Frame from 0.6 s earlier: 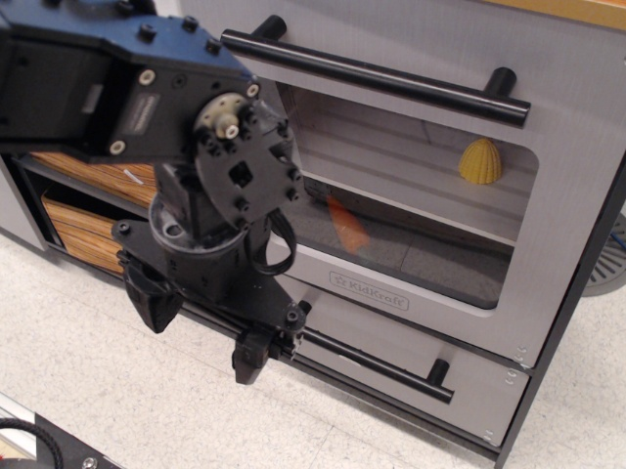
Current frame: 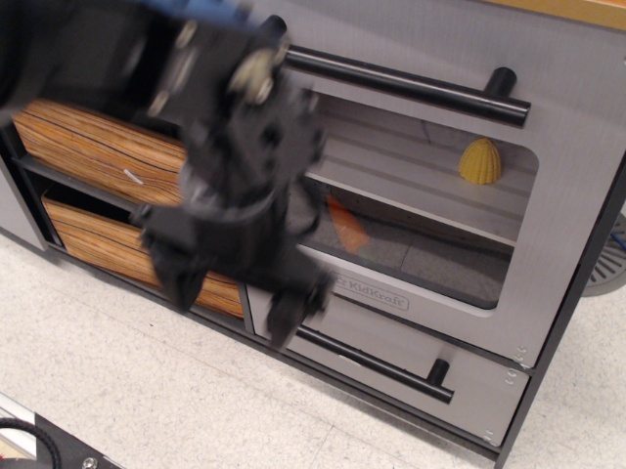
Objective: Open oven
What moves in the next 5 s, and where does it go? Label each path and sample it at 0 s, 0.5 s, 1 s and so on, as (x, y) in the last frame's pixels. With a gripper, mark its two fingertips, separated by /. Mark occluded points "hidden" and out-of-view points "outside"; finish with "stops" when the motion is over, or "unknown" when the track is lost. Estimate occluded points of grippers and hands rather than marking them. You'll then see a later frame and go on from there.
gray oven door with window and black handle: (393, 161) (393, 161) (393, 161) (393, 161) (393, 161) (386, 166) (375, 174) (367, 181) (373, 175) stops
black robot gripper: (184, 310)/(278, 347) (213, 230)/(296, 219) (242, 149)/(315, 91) (272, 137)/(327, 75) (292, 124)/(335, 60) (283, 137)/(329, 69) (258, 170)/(317, 102) (245, 169)/(326, 115) (167, 230)/(268, 207) (89, 257)/(182, 263) (27, 223)/(111, 223)

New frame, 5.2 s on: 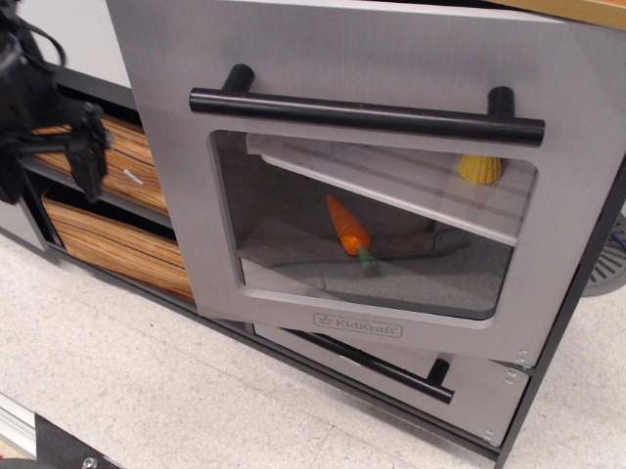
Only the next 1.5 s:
gray oven door with window and black handle: (371, 177) (370, 179) (363, 188) (350, 204)
black robot gripper: (10, 202)/(93, 200) (29, 161)/(107, 143) (52, 150)/(127, 117) (76, 176)/(150, 134)

